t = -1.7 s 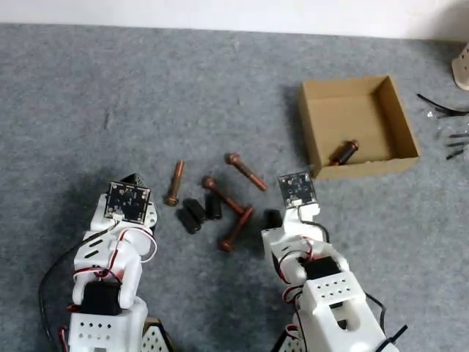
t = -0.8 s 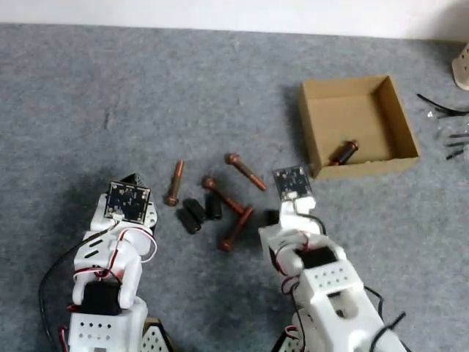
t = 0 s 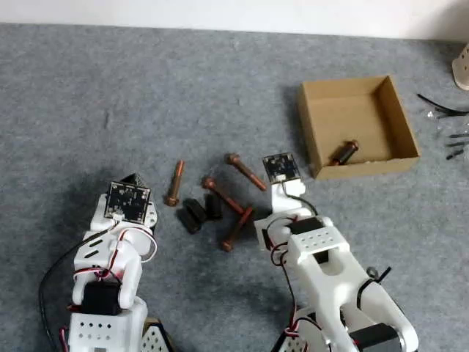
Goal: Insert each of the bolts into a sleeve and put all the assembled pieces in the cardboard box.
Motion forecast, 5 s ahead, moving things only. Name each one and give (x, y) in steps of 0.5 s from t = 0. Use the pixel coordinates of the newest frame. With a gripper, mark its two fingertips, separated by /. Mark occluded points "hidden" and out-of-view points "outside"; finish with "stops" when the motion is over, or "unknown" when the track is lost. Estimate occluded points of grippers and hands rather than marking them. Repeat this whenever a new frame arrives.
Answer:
black sleeve: (196, 211) (196, 211) (196, 211) (196, 211) (197, 211) (200, 208) (201, 219) stops
left gripper: (135, 175)/(139, 176) (135, 178)/(139, 179) (135, 181)/(139, 182) (145, 186)/(152, 188) (164, 198)/(181, 203) (170, 202)/(196, 204) (168, 204)/(196, 208) (165, 197)/(196, 199) (166, 195)/(193, 195) (166, 194)/(191, 194) (168, 192)/(180, 193)
right gripper: (269, 223)/(284, 220) (270, 218)/(286, 216) (272, 214)/(288, 211) (273, 210)/(289, 208) stops

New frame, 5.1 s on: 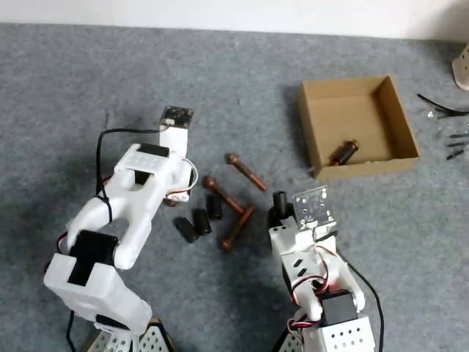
copper bolt: (175, 184) (167, 180) (104, 184) (101, 197) (100, 198) (100, 198) (100, 198) (100, 198) (97, 189) (94, 181) (93, 179)
black sleeve: (280, 203) (284, 200) (284, 200) (284, 200) (284, 200) (284, 197) (284, 193) stops
left gripper: (169, 191)/(177, 193) (158, 183)/(164, 189) (92, 183)/(95, 192) (89, 199)/(95, 208) (82, 197)/(97, 201) (75, 199)/(92, 204) (81, 199)/(95, 209) (84, 201)/(96, 213) (80, 189)/(90, 201) (72, 180)/(82, 182) (71, 180)/(82, 180)
right gripper: (272, 208)/(288, 205) (276, 205)/(292, 202) (276, 205)/(292, 202) (276, 205)/(292, 202) (276, 205)/(292, 202) (276, 202)/(292, 198) (276, 197)/(292, 193) stops

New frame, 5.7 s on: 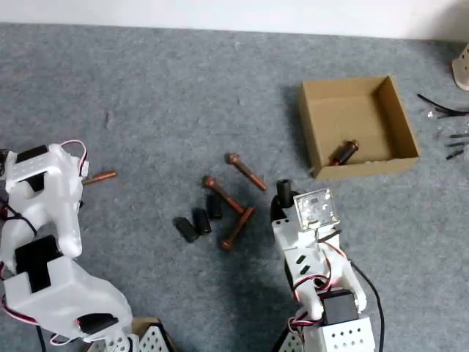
copper bolt: (93, 179) (95, 186) (97, 191) (81, 184) (62, 187) (95, 189) (154, 166) (193, 158) (206, 165) (213, 174) (220, 179)
black sleeve: (284, 193) (284, 193) (284, 193) (284, 193) (284, 193) (284, 187) (266, 188) (242, 198) (237, 201) (237, 201) (233, 204)
left gripper: (73, 182)/(84, 182) (76, 194)/(86, 183) (81, 195)/(87, 186) (68, 181)/(74, 175) (49, 181)/(57, 177) (84, 184)/(95, 182) (141, 159)/(154, 155) (178, 153)/(192, 147) (192, 159)/(205, 153) (200, 165)/(212, 160) (207, 167)/(219, 163)
right gripper: (276, 197)/(292, 193) (276, 197)/(292, 193) (276, 197)/(292, 193) (276, 197)/(292, 193) (276, 197)/(292, 193) (276, 191)/(292, 187) (259, 193)/(274, 187) (235, 203)/(250, 195) (230, 205)/(245, 197) (230, 205)/(245, 197) (226, 209)/(242, 200)

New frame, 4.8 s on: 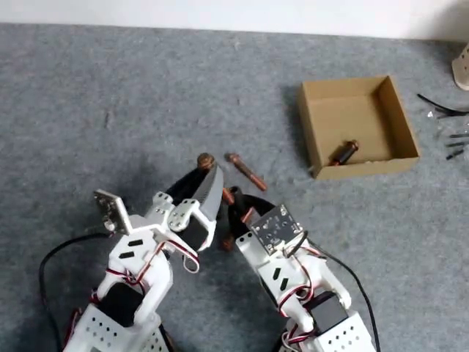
copper bolt: (216, 179) (221, 178) (214, 176) (217, 186) (231, 205) (244, 208) (267, 191) (290, 175) (304, 173) (336, 120) (347, 137)
black sleeve: (237, 201) (231, 206) (231, 206) (231, 206) (234, 208) (244, 205) (267, 189) (290, 174) (304, 173) (336, 120) (347, 137)
left gripper: (204, 168)/(216, 164) (206, 166)/(219, 161) (199, 164)/(212, 159) (203, 174)/(215, 168) (217, 194)/(235, 191) (216, 195)/(250, 199) (192, 182)/(213, 184) (167, 169)/(176, 169) (148, 179)/(154, 179) (144, 180)/(149, 180) (144, 178)/(149, 179)
right gripper: (230, 205)/(245, 197) (224, 211)/(239, 202) (224, 211)/(238, 201) (224, 211)/(238, 201) (225, 211)/(240, 201) (235, 206)/(250, 197) (258, 189)/(274, 183) (281, 173)/(298, 170) (295, 171)/(312, 169) (326, 121)/(344, 125) (336, 136)/(354, 142)

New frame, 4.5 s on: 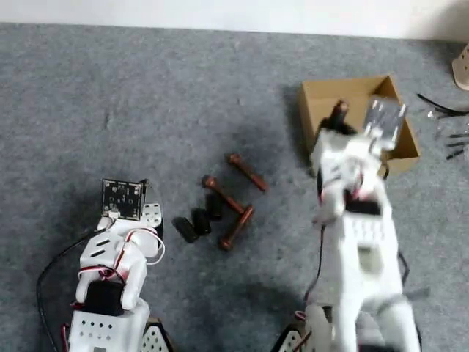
copper bolt: (336, 120) (347, 137) (323, 135) hidden (318, 133) stops
black sleeve: (336, 120) (347, 137) (323, 136) hidden (318, 134) stops
left gripper: (144, 180)/(149, 180) (144, 178)/(149, 179) (144, 177)/(149, 178) (144, 177)/(149, 178) (143, 177)/(149, 178) (134, 177)/(139, 178) (127, 177)/(132, 177) stops
right gripper: (326, 121)/(344, 125) (336, 136)/(354, 142) (319, 135)/(346, 145) (265, 159)/(294, 160) (224, 200)/(248, 192) (207, 210)/(231, 201) (200, 214)/(224, 207) (201, 213)/(222, 207) (203, 211)/(222, 206) (205, 210)/(222, 206) (217, 210)/(232, 205)

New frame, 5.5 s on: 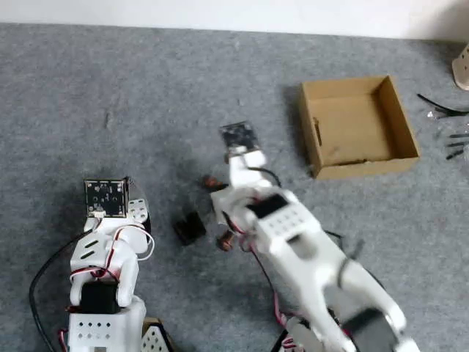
black sleeve: hidden hidden (310, 174) (320, 175) (324, 181) (326, 184) stops
copper bolt: (246, 172) (246, 172) (246, 172) (246, 172) (246, 172) (246, 172) hidden (246, 172) (246, 172) (244, 173) (236, 180)
left gripper: (127, 177)/(132, 177) (126, 174)/(132, 175) (126, 172)/(131, 173) (148, 170)/(154, 171) (177, 167)/(182, 169) (207, 166)/(222, 169) (234, 168)/(266, 169) (230, 169)/(255, 164) (231, 169)/(252, 162) (232, 168)/(246, 162) (231, 169)/(240, 167)
right gripper: (235, 210)/(251, 205) (267, 191)/(283, 189) (299, 173)/(316, 173) (311, 173)/(328, 175) (315, 178)/(332, 181) (317, 181)/(335, 184) stops

